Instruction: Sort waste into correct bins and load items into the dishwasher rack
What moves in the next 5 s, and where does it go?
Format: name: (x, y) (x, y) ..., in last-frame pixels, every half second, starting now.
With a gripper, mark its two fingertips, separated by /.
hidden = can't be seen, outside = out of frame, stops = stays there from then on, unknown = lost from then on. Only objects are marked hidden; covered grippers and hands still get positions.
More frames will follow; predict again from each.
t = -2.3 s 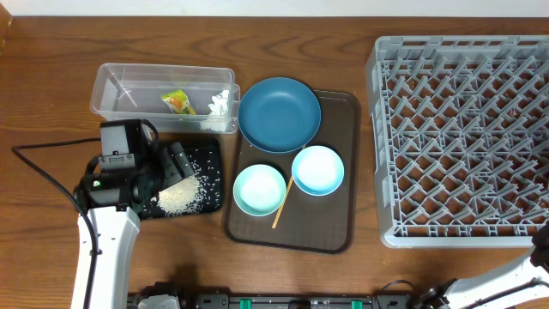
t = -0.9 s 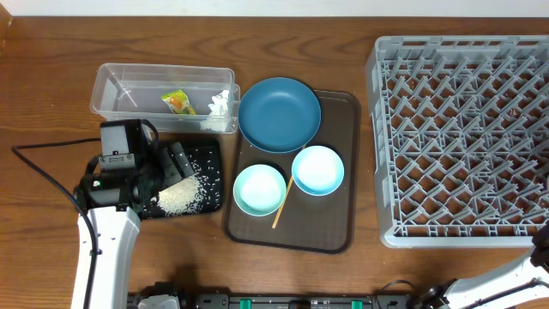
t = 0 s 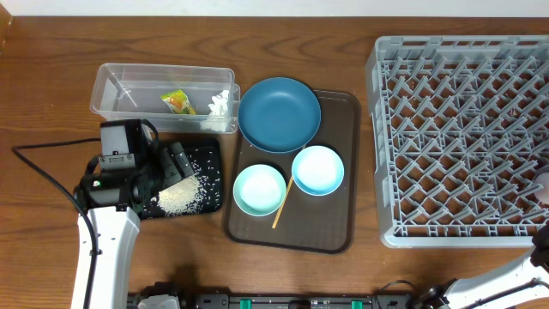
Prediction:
light blue bowl: (317, 170) (317, 170) (317, 170) (317, 170) (317, 170) (317, 170) (334, 151) (395, 94) hidden hidden hidden
robot's right gripper: outside (544, 115)/outside (382, 93)/(422, 92) (333, 132)/(351, 128) (335, 153)/(348, 151) (338, 166)/(338, 166) (353, 147)/(353, 147) (457, 88)/(457, 88) outside outside outside

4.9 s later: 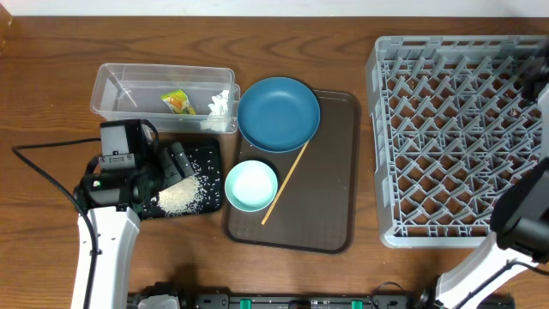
mint green bowl: (251, 185) (251, 185) (251, 185) (251, 185) (251, 185) (251, 185) (251, 185) (251, 185) (251, 185) (251, 185) (263, 190)
robot's right gripper: outside outside outside outside (547, 114)/outside (435, 96)/(456, 103) (317, 127)/(341, 123) (269, 171)/(289, 164) (273, 180)/(290, 176) (272, 185)/(287, 182) (287, 185)/(287, 185)

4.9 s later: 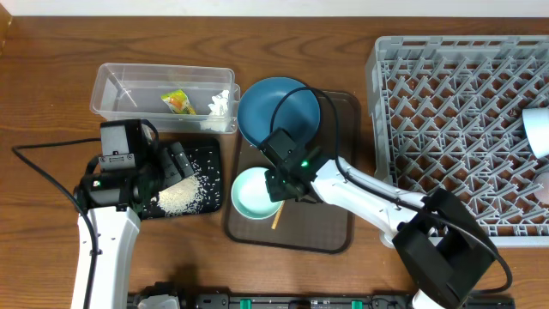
mint green bowl: (257, 193) (287, 176) (372, 112) (455, 73) hidden (532, 71) (521, 80) (510, 90) (499, 102) stops
wooden chopstick: (289, 184) (311, 189) (321, 191) stops
robot's right gripper: (283, 186)/(283, 186) (314, 167)/(314, 167) (407, 112)/(407, 112) (526, 65)/(526, 65) outside outside (547, 72)/(547, 72) (515, 94)/(521, 92) (489, 88)/(513, 85) (393, 90)/(412, 87) (316, 110)/(332, 108)

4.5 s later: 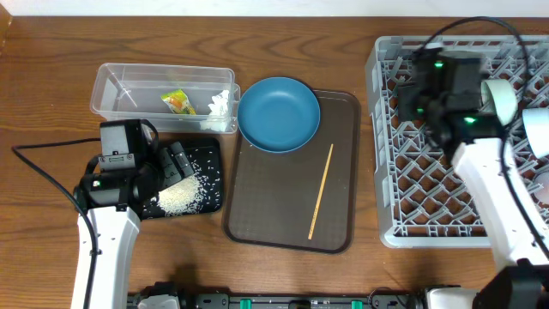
dark blue plate: (279, 115) (279, 115) (279, 115) (290, 125) (369, 61) (445, 55) (461, 62) (464, 66) (444, 70) stops
robot's right gripper: (393, 90)/(412, 87) (316, 110)/(332, 108) (313, 123)/(321, 123) (332, 115)/(332, 115) (432, 55)/(432, 55) outside (514, 62)/(514, 62) (488, 59)/(488, 59) (449, 75)/(460, 71) (449, 71)/(477, 65) (418, 90)/(445, 85)

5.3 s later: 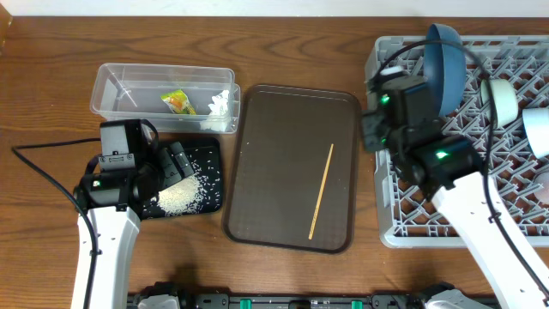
wooden chopstick: (321, 191) (321, 191) (321, 191) (320, 191) (318, 191) (319, 178) (348, 157) (395, 148) (408, 150) (400, 162) (398, 170)
robot's right gripper: (362, 119)/(384, 114) (316, 179)/(337, 176) (307, 206)/(325, 205) (309, 210)/(323, 210) (315, 209)/(315, 209) (314, 205)/(314, 205) (358, 182)/(358, 182) (400, 174)/(400, 174) (411, 173)/(411, 173) (402, 182)/(405, 182) (400, 183)/(407, 182)

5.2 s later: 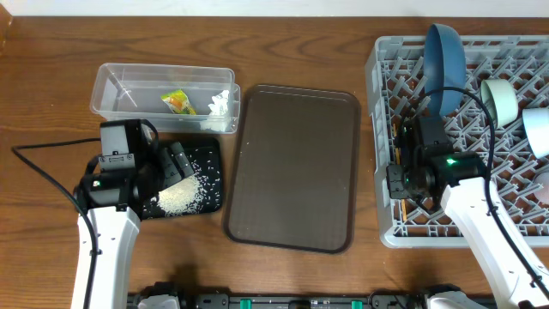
robot's right gripper: (400, 183)/(407, 182) (396, 183)/(411, 182) (395, 182)/(413, 181) (397, 149)/(416, 148) (403, 114)/(442, 117) (421, 151)/(464, 154) (414, 194)/(466, 198) (412, 205)/(464, 209) (413, 206)/(464, 209) (415, 201)/(466, 205) (410, 181)/(459, 183)

